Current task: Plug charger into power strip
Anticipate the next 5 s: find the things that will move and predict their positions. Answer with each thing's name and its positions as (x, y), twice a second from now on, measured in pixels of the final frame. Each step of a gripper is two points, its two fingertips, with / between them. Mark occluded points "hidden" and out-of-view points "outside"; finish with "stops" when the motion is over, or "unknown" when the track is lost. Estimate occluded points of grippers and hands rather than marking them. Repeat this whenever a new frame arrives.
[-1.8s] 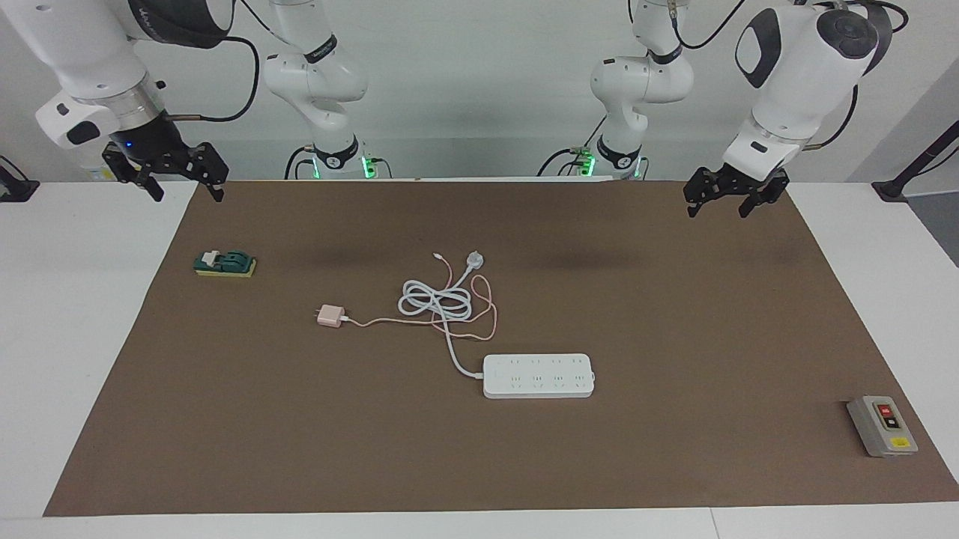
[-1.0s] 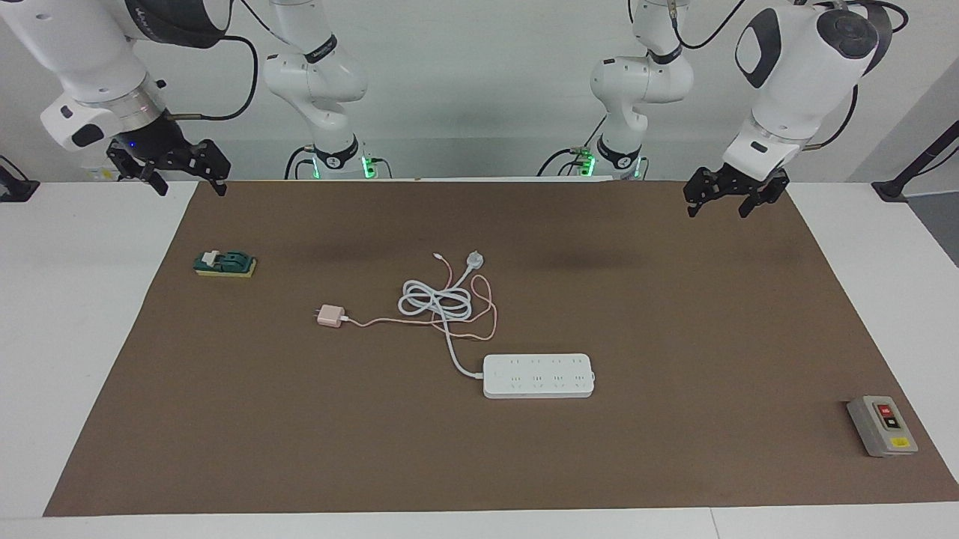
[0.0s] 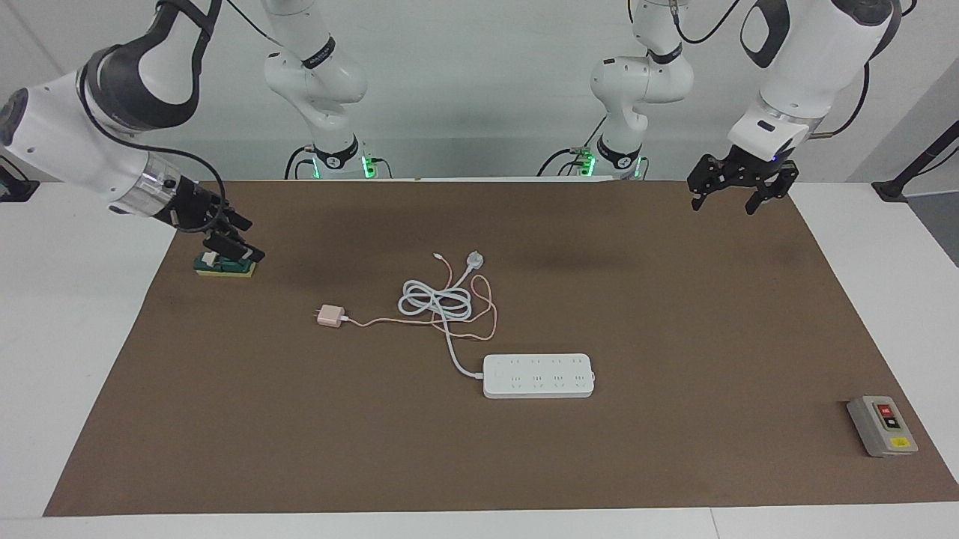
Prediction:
pink charger with cable: (331, 316) (331, 316) (331, 316) (331, 316) (331, 316) (331, 316) (333, 315) (360, 317) (422, 304) (479, 286) (515, 273)
robot's left gripper: (698, 207)/(748, 209) (666, 197)/(701, 217) (623, 205)/(632, 234) (597, 224)/(585, 252) (565, 229)/(552, 256) (549, 248)/(544, 276) (544, 250)/(540, 276) (536, 247)/(530, 271) (530, 243)/(523, 267) stops
robot's right gripper: (247, 227)/(260, 255) (289, 259)/(285, 294) (314, 280)/(310, 316) (323, 288)/(320, 322) (327, 294)/(323, 328) (330, 298)/(326, 331) (333, 307)/(331, 324) (357, 312)/(356, 331) (418, 301)/(419, 321) (479, 278)/(482, 299) (510, 267)/(514, 287)

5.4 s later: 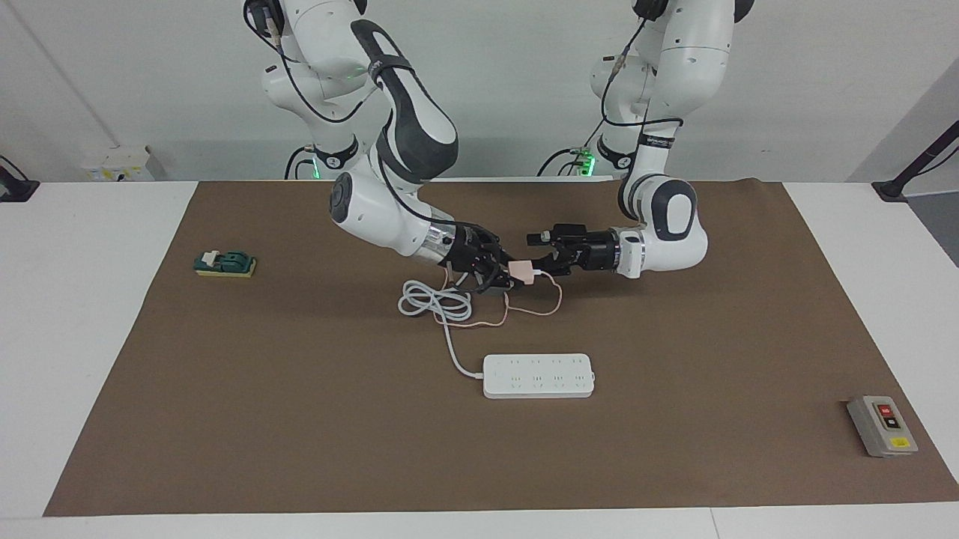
pink charger with cable: (520, 271) (520, 271) (520, 271) (520, 271) (520, 271) (520, 271) (525, 281) (532, 293) (573, 322) (627, 309) (661, 277)
robot's left gripper: (530, 242)/(523, 266) (540, 247)/(532, 270) (541, 252)/(533, 276) (536, 257)/(530, 279) (530, 265)/(527, 277) (528, 268)/(527, 276) (527, 268)/(526, 276) (538, 286)/(538, 294) (570, 318)/(575, 325) (629, 305)/(636, 307) (664, 275)/(676, 277)
robot's right gripper: (514, 265)/(519, 284) (514, 265)/(520, 284) (514, 265)/(520, 284) (514, 265)/(520, 284) (514, 265)/(520, 284) (514, 265)/(519, 284) (511, 258)/(517, 296) (504, 262)/(508, 301) (466, 261)/(465, 302) (410, 245)/(412, 287) (338, 245)/(349, 280)

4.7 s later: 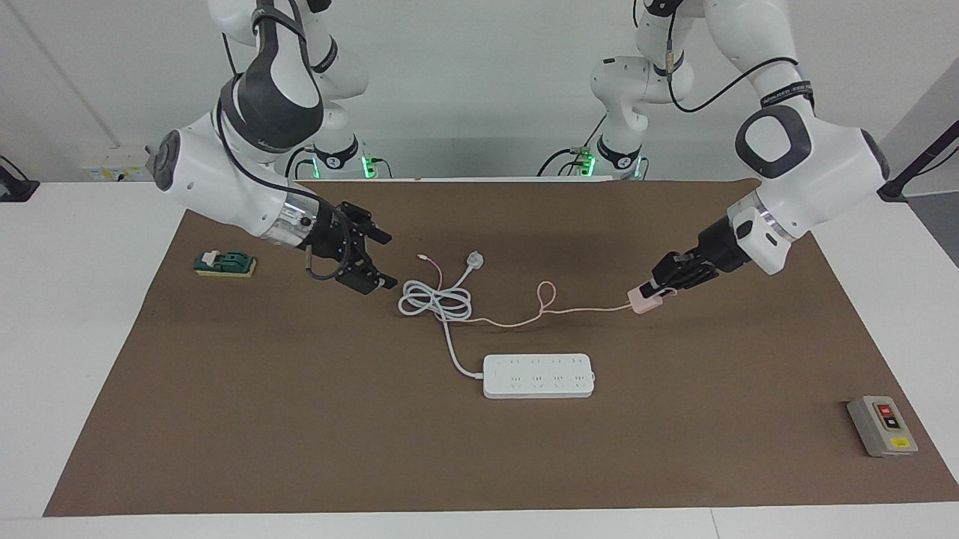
pink charger with cable: (646, 299) (667, 267) (675, 253) (688, 257) (696, 259) (677, 276) (643, 319) (619, 361) (597, 366) (588, 363) (585, 359)
robot's left gripper: (645, 293)/(654, 294) (666, 260)/(678, 261) (672, 244)/(685, 246) (685, 251)/(698, 251) (693, 250)/(706, 247) (681, 278)/(683, 266) (648, 323)/(642, 310) (630, 373)/(623, 358) (600, 371)/(595, 357) (592, 368)/(588, 354) (588, 363)/(584, 349)
robot's right gripper: (389, 242)/(394, 283) (317, 246)/(336, 276) (242, 243)/(285, 252) (202, 199)/(256, 199) (195, 192)/(251, 192) stops

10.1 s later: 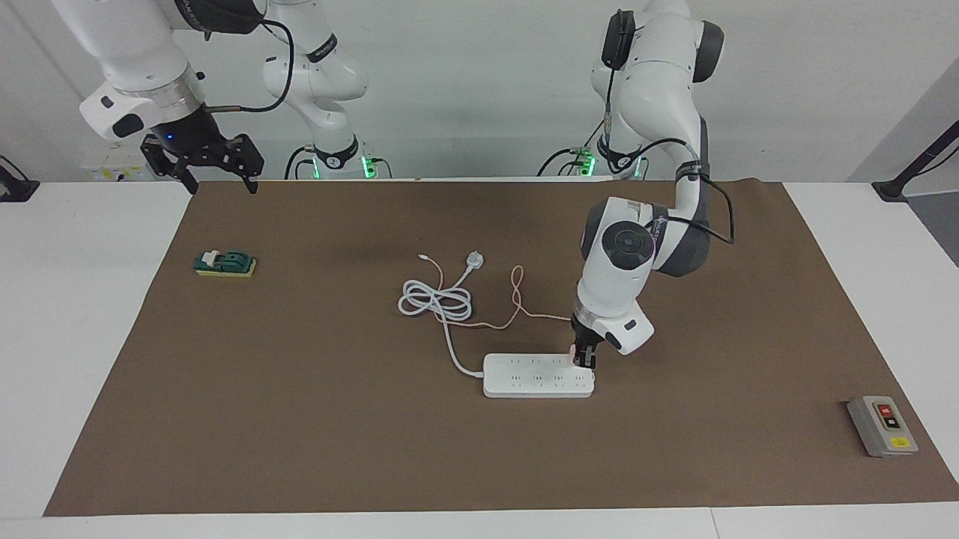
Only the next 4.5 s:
robot's left gripper: (579, 361)/(579, 348) (579, 361)/(579, 348) (575, 373)/(578, 343) (598, 365)/(603, 326) (631, 329)/(650, 295) (701, 297)/(738, 277) (718, 227)/(759, 216) (709, 213)/(754, 208) stops

